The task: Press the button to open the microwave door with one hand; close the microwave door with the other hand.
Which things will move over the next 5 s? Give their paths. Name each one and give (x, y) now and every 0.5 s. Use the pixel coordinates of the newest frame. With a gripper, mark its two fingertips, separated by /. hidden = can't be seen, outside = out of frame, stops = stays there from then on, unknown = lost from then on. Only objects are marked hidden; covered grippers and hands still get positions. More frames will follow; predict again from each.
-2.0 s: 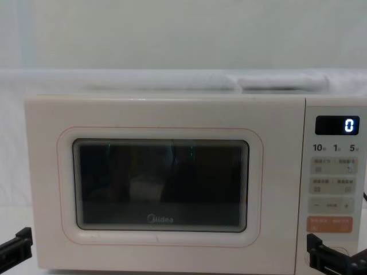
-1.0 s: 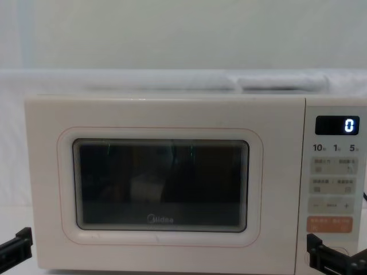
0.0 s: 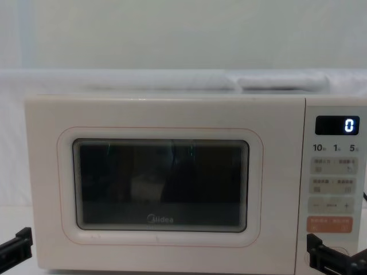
right gripper: (311, 241)/(366, 229) (315, 239)/(366, 229) (328, 237)/(356, 231) (330, 241)/(350, 237) (332, 245)/(343, 243) (331, 249)/(338, 248) (327, 254)/(333, 253) (322, 258)/(328, 258) (326, 256)/(332, 255) (324, 254)/(329, 253) (320, 253)/(326, 252)

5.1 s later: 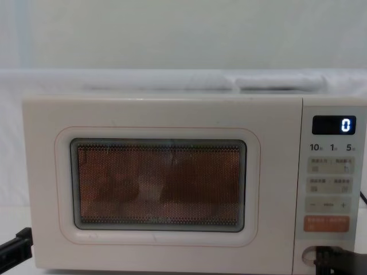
microwave door: (162, 184) (152, 194) (23, 198) (24, 196) stops
right gripper: (319, 253)/(325, 252) (320, 252)/(326, 252) (332, 249)/(338, 249) (338, 244)/(350, 241) (343, 238)/(362, 233) (340, 236)/(366, 229) (337, 237)/(366, 229) stops

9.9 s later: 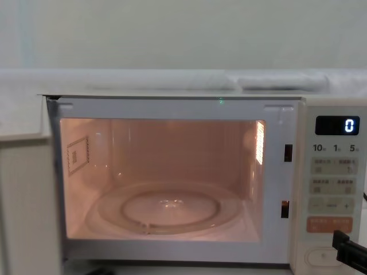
microwave door: (29, 195) (118, 196) (154, 192) (166, 190) (170, 188) (168, 187) (167, 186) (167, 185) (163, 184) stops
left gripper: outside (63, 136)/(57, 133) (106, 125)/(100, 123) (129, 120)/(125, 118) (141, 118)/(136, 116) (148, 120)/(143, 118) (155, 123)/(151, 121) (157, 123)/(152, 121) (155, 122)/(150, 120) (147, 121)/(142, 118) (126, 133)/(112, 131)

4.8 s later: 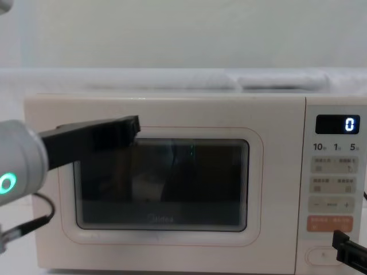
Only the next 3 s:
left gripper: (138, 124)/(132, 122) (110, 147)/(83, 145) (83, 181)/(36, 181) (63, 225)/(5, 229) (55, 243)/(0, 247) (56, 240)/(0, 244) (57, 239)/(0, 243)

